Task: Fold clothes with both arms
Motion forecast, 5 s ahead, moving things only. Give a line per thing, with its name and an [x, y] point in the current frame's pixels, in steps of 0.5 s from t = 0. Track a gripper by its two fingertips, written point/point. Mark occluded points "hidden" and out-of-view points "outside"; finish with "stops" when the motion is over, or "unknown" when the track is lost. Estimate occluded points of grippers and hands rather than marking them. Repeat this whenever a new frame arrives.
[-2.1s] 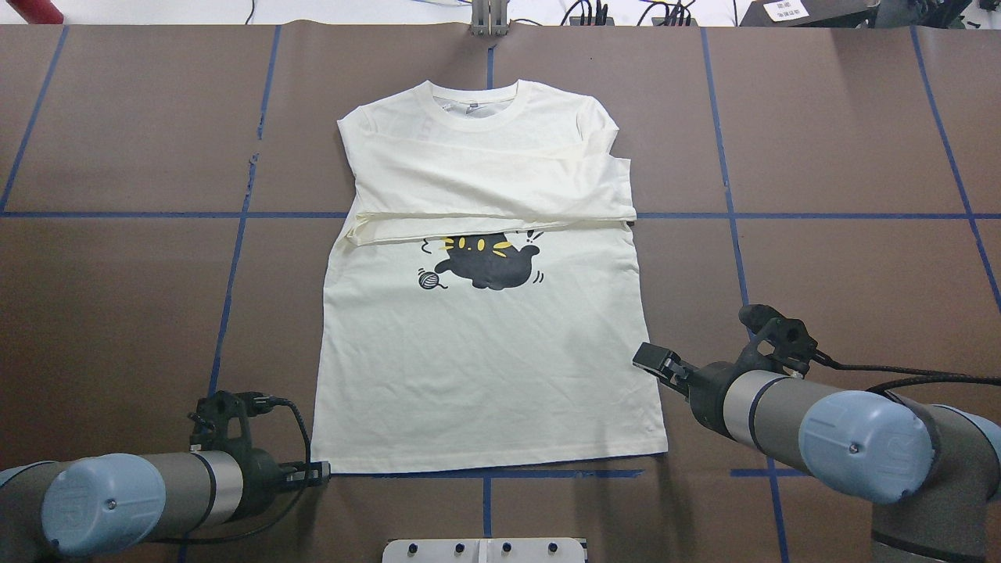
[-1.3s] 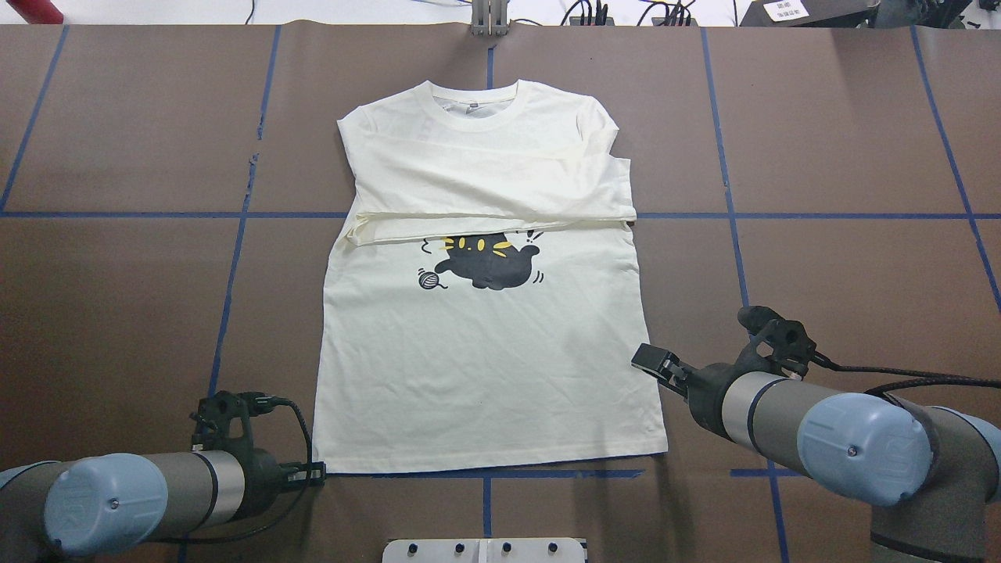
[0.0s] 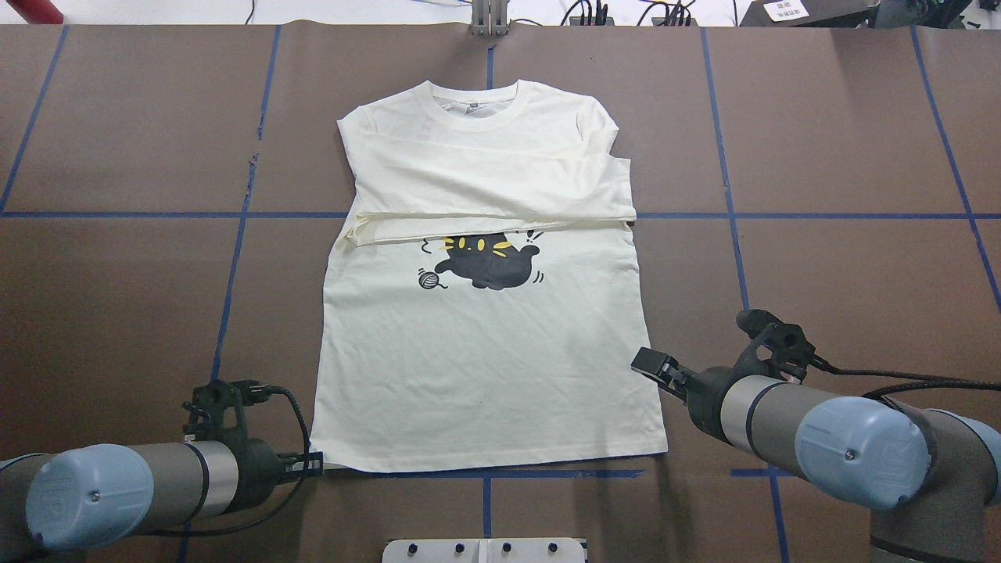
white cat-print T-shirt: [488, 285] [488, 285] [488, 285] [488, 285] [488, 285] [488, 285] [488, 285] [488, 290] [486, 328] [479, 338] [478, 278]
robot's left gripper: [320, 461]/[320, 461] [321, 457]/[322, 457] [321, 448]/[321, 448] [321, 446]/[322, 446] [321, 446]/[322, 446] [321, 446]/[322, 446] [322, 446]/[323, 446] [324, 448]/[324, 448] [282, 489]/[283, 489] [263, 439]/[263, 439] [298, 280]/[299, 280]
robot's right gripper: [638, 363]/[685, 396] [650, 390]/[688, 418] [657, 416]/[697, 445] [654, 428]/[687, 450] [648, 440]/[673, 456] [648, 443]/[670, 457] [659, 446]/[661, 447] [664, 425]/[665, 425] [708, 430]/[709, 431] [685, 383]/[685, 384] [660, 233]/[661, 234]

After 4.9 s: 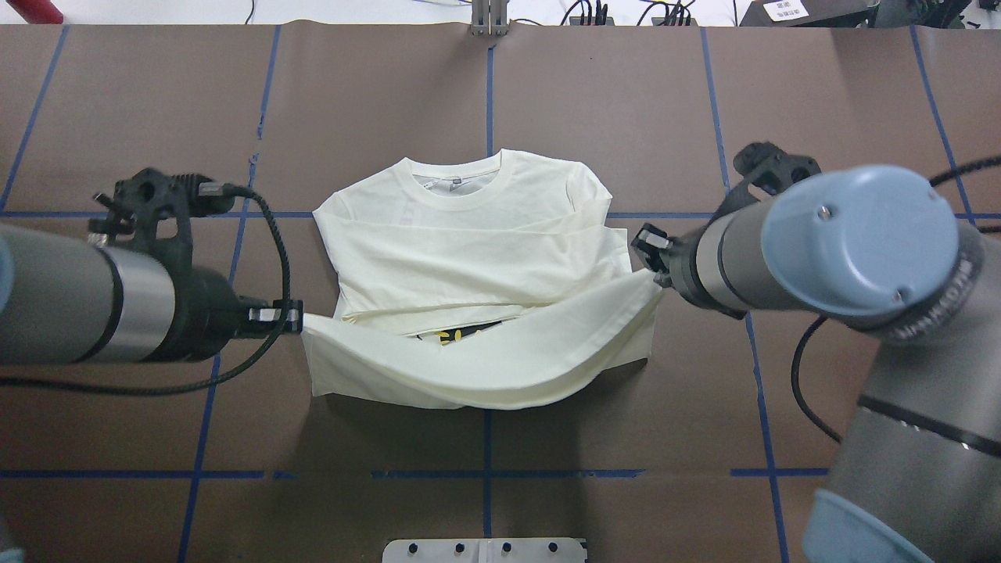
white cat-print T-shirt: [479, 285] [476, 260] stops
robot's left gripper: [294, 319]/[295, 319] [298, 207]/[299, 207] [312, 176]/[313, 176] [314, 172]/[315, 172] [316, 171]/[316, 171] [295, 182]/[325, 187] [260, 260]/[312, 270] [298, 319]/[335, 321] [310, 333]/[340, 334] [311, 339]/[341, 341] [315, 343]/[335, 344]
robot's right gripper: [662, 274]/[662, 274] [640, 159]/[641, 160] [609, 137]/[609, 137] [609, 155]/[609, 156] [612, 164]/[618, 168] [601, 153]/[641, 172] [599, 150]/[651, 174] stops

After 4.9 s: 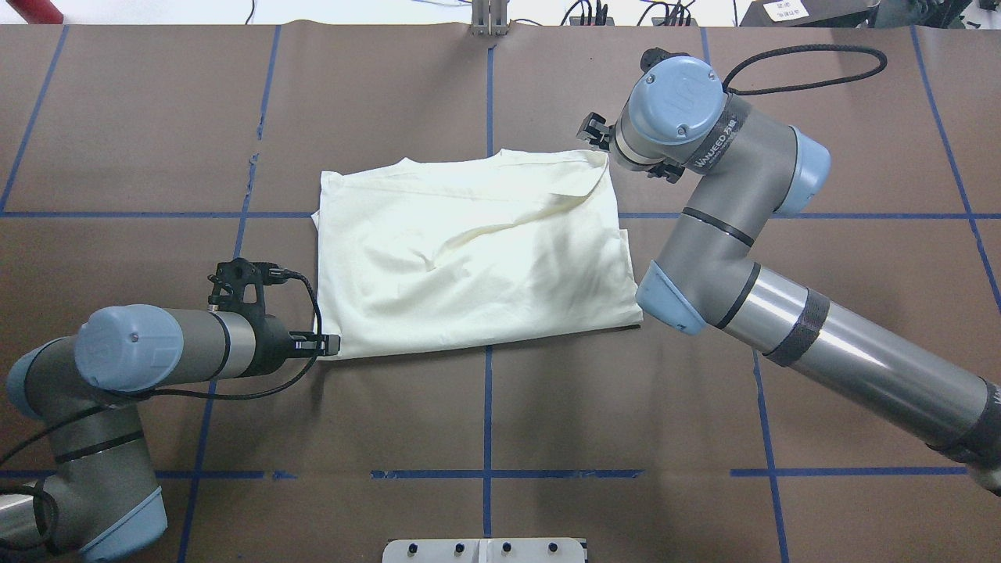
white cat-print T-shirt: [472, 253] [472, 253] [453, 246] [425, 225] [406, 196] [394, 183] stops
robot's left gripper: [311, 341]/[339, 343] [325, 344]/[326, 344] [297, 304]/[298, 304] [246, 172]/[247, 172] [274, 94]/[275, 94] [270, 65]/[284, 68] [236, 68]/[282, 80] [229, 72]/[279, 86] [226, 76]/[276, 90] stops
robot's right gripper: [598, 146]/[649, 171] [597, 145]/[649, 170] [595, 144]/[647, 169] [591, 141]/[643, 167] [589, 139]/[641, 165] [581, 139]/[634, 165] [537, 123]/[584, 152] [491, 148]/[528, 170] [485, 179]/[518, 197] [487, 189]/[517, 205] [489, 192]/[501, 199]

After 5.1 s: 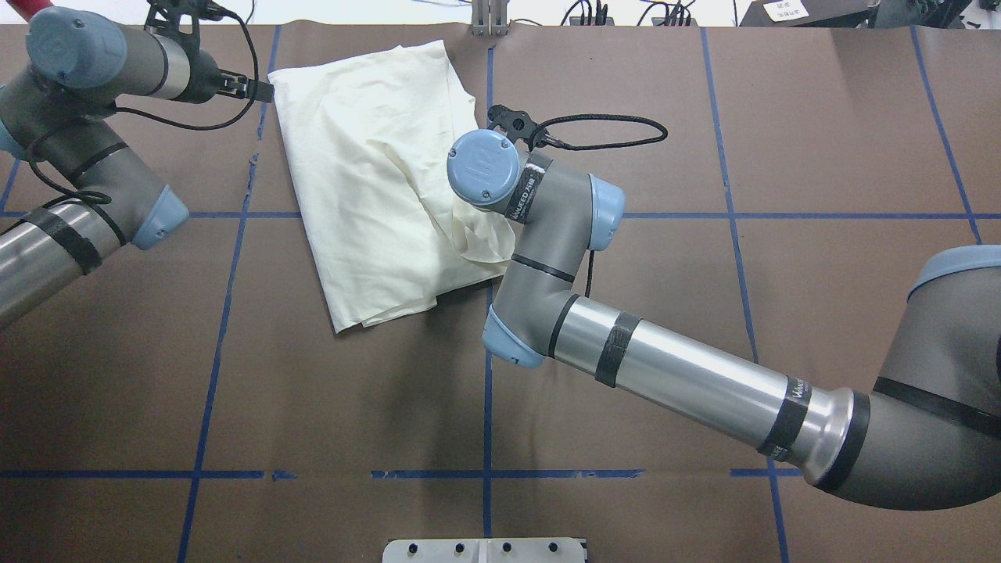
white cat-print T-shirt: [394, 183] [424, 198] [456, 216] [486, 236] stops
robot's left gripper: [223, 82]/[272, 95] [227, 84]/[276, 97] [228, 86]/[277, 99] [231, 87]/[280, 101] [233, 87]/[282, 101] [234, 87]/[283, 101] [235, 88]/[284, 102] [235, 88]/[283, 102] [235, 88]/[283, 102] [237, 90]/[285, 105] [241, 94]/[289, 108]
robot's right gripper: [491, 194]/[497, 197] [500, 197]/[502, 197] [556, 251]/[557, 252] [579, 276]/[600, 284] [538, 281]/[592, 296] [514, 283]/[553, 294] [526, 286]/[542, 291] [530, 282]/[530, 282] [530, 277]/[530, 277] [556, 253]/[556, 253] [596, 260]/[596, 260]

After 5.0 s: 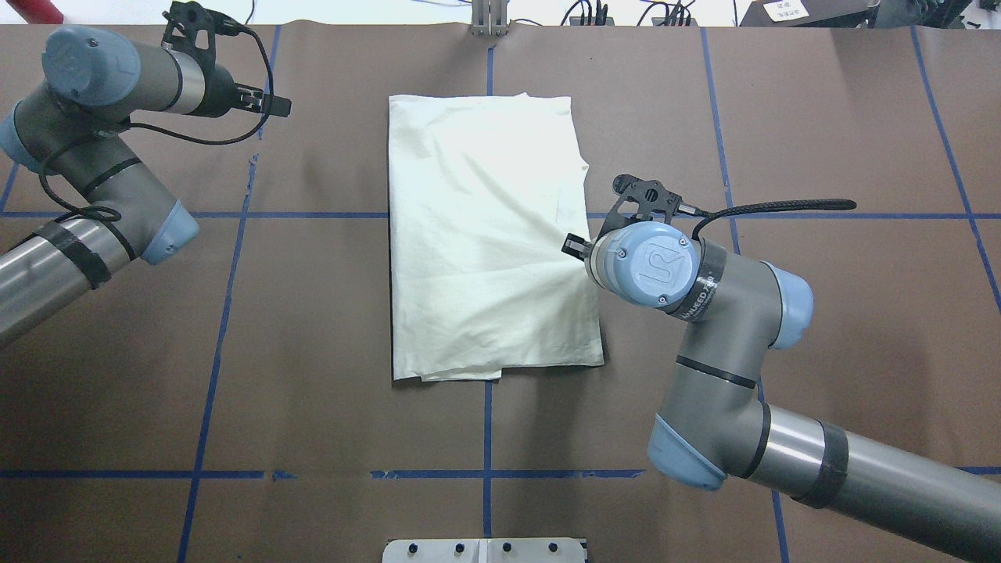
robot's left gripper: [241, 94]/[289, 108] [248, 97]/[296, 110] [301, 178]/[346, 181] [368, 301]/[401, 291] [384, 348]/[412, 337] [387, 362]/[414, 352] [390, 368]/[417, 358] [394, 371]/[422, 361] [399, 381]/[426, 372] [408, 380]/[423, 374] [409, 375]/[422, 369]
robot's right gripper: [596, 260]/[596, 260] [583, 256]/[611, 267] [586, 253]/[639, 275] [617, 261]/[667, 287] stops

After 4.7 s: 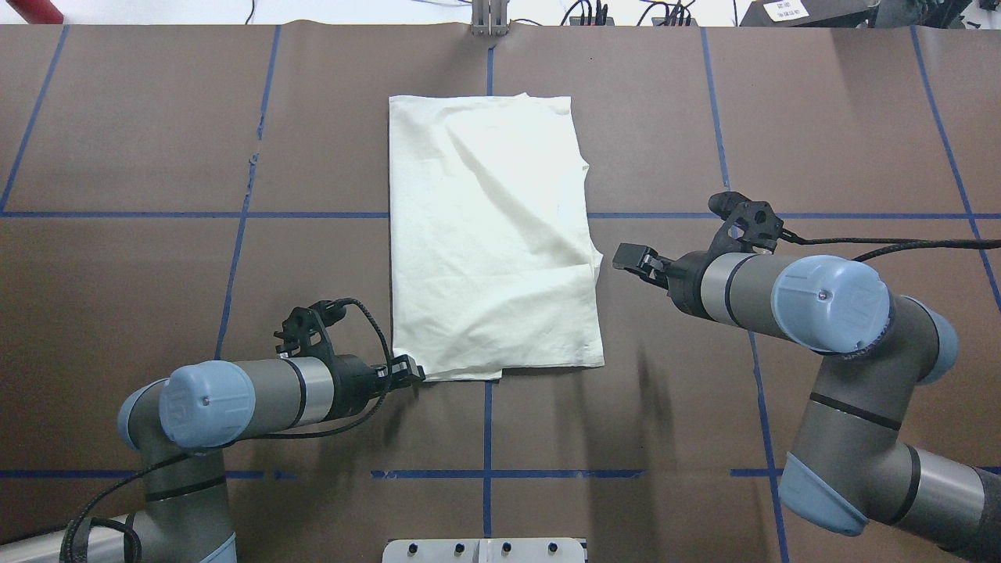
robot's left gripper: [410, 378]/[422, 373] [407, 374]/[423, 367] [402, 374]/[422, 363] [405, 369]/[418, 362] [411, 359]/[412, 359] stops
robot's right gripper: [618, 261]/[668, 288] [618, 261]/[667, 288] [618, 261]/[668, 288] [618, 261]/[668, 288] [596, 263]/[643, 300] [570, 313]/[607, 354] [552, 333]/[586, 376] [543, 333]/[576, 376] [542, 331]/[574, 373] [537, 325]/[568, 367] [534, 320]/[560, 356]

